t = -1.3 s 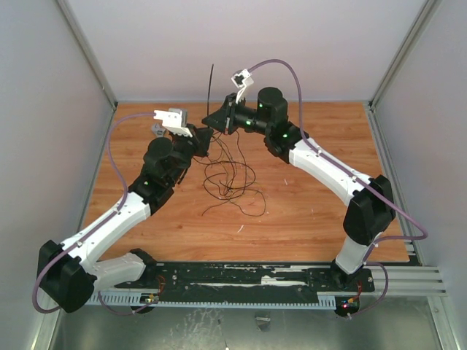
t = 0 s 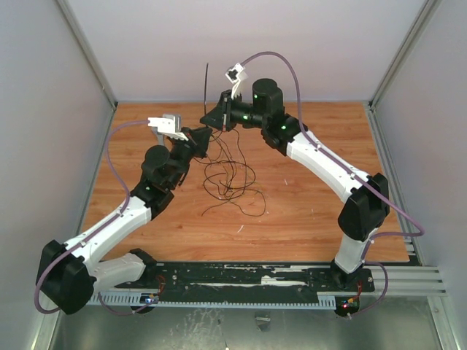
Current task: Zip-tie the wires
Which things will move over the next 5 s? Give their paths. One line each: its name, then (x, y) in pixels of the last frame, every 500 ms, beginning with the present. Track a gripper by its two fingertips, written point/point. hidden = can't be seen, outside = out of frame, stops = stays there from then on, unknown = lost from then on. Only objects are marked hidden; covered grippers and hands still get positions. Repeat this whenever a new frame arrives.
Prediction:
bundle of thin dark wires: (229, 176) (229, 176) (229, 176) (230, 177) (230, 177) (232, 180) (239, 181) (267, 187) (266, 183) (263, 182) (259, 182)
black zip tie: (205, 96) (206, 97) (207, 98) (208, 99) (209, 100) (214, 112) (233, 104) (281, 109) (244, 103) hidden hidden
left gripper: (209, 127)/(212, 131) (210, 128)/(212, 132) (210, 130)/(213, 133) (211, 131)/(214, 135) (212, 133)/(215, 136) (216, 143)/(219, 147) (231, 137)/(234, 142) (272, 144)/(275, 149) (241, 134)/(246, 137) (240, 136)/(246, 138) (238, 138)/(246, 140)
right gripper: (201, 122)/(201, 119) (201, 122)/(202, 119) (202, 122)/(203, 119) (203, 122)/(203, 119) (203, 122)/(204, 120) (223, 112)/(227, 108) (287, 116)/(300, 109) (321, 130)/(329, 129) (319, 136)/(327, 134) stops

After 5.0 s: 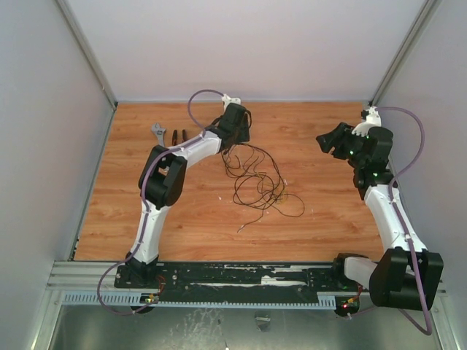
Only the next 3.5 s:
left gripper: (238, 139)/(246, 140) (217, 131)/(231, 132) (181, 138)/(197, 147) (155, 159)/(166, 159) (147, 169)/(156, 175) (155, 172)/(161, 174) (156, 171)/(161, 170) (156, 170)/(161, 169)
right gripper: (317, 139)/(325, 136) (317, 145)/(324, 140) (322, 167)/(323, 154) (320, 179)/(323, 162) (321, 179)/(326, 160) (318, 183)/(324, 165) stops

